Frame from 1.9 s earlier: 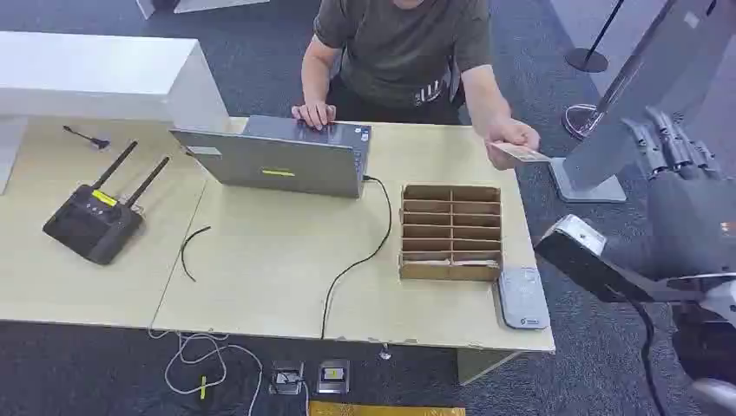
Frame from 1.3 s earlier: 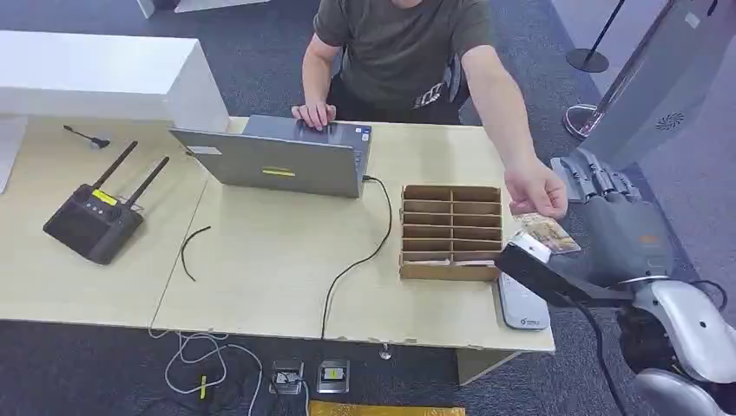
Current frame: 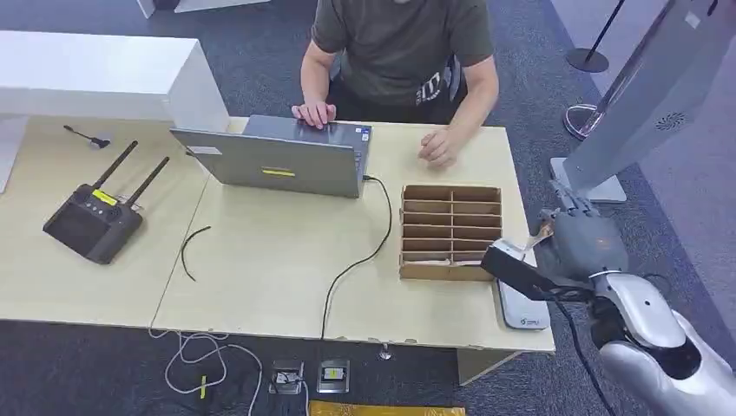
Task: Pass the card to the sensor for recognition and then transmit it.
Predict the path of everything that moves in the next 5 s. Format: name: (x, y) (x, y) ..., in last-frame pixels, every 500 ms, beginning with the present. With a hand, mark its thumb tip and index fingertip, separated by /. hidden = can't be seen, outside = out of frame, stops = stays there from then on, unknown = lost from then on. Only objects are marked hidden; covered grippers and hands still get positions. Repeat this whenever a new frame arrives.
tan printed card: (537, 239) (535, 259) (533, 275) (532, 284) (533, 284) (541, 263) (550, 216) (527, 213) (505, 209) (499, 204) (443, 152)
human hand on the right: (421, 144)/(421, 156) (422, 146)/(420, 158) (422, 148)/(420, 159) (422, 148)/(420, 160) (422, 148)/(420, 161) (422, 148)/(420, 161) (425, 150)/(423, 163) (443, 161)/(447, 178) (460, 171)/(470, 192) (481, 181)/(488, 199) (446, 143)/(446, 151)
robot hand: (537, 240)/(544, 226) (534, 261)/(535, 247) (532, 278)/(532, 264) (532, 288)/(532, 276) (531, 289)/(531, 278) (539, 269)/(539, 256) (547, 224)/(546, 208) (527, 220)/(524, 205) (507, 216)/(501, 201) (498, 218)/(501, 194) (497, 233)/(515, 171)

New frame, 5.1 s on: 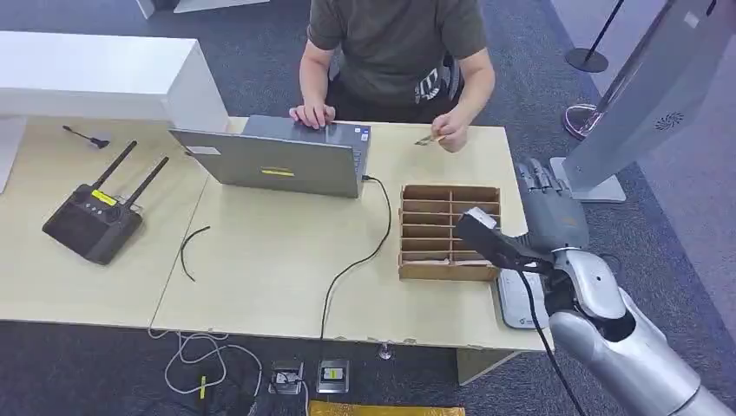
human hand on the right: (436, 133)/(435, 139) (426, 148)/(432, 154) stops
robot hand: (497, 237)/(519, 165) (511, 261)/(532, 192) (510, 268)/(529, 200) (498, 273)/(517, 205) (490, 282)/(509, 216) (486, 286)/(505, 221) (481, 291)/(500, 225) (475, 294)/(494, 229) (471, 294)/(489, 229) (467, 294)/(484, 229) (466, 292)/(480, 231)

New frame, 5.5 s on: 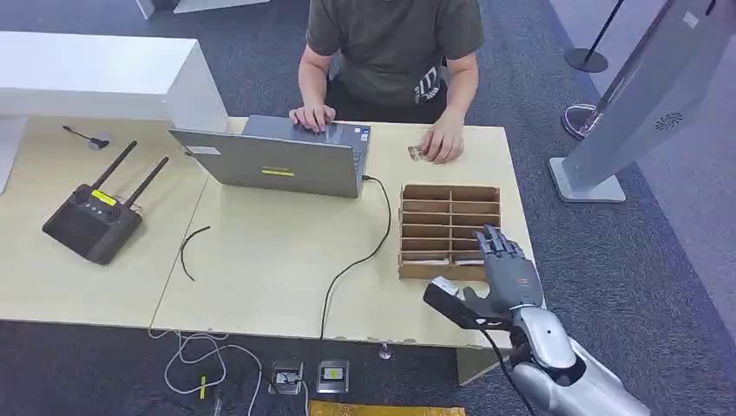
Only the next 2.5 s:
human hand on the right: (423, 151)/(430, 159) (423, 151)/(431, 158) (424, 151)/(432, 157) (428, 149)/(436, 157) (444, 142)/(456, 155) (457, 137)/(471, 154)
robot hand: (465, 291)/(477, 233) (472, 275)/(470, 262) (466, 275)/(463, 267) (466, 267)/(463, 258) (476, 229)/(472, 216) (483, 199)/(478, 182)

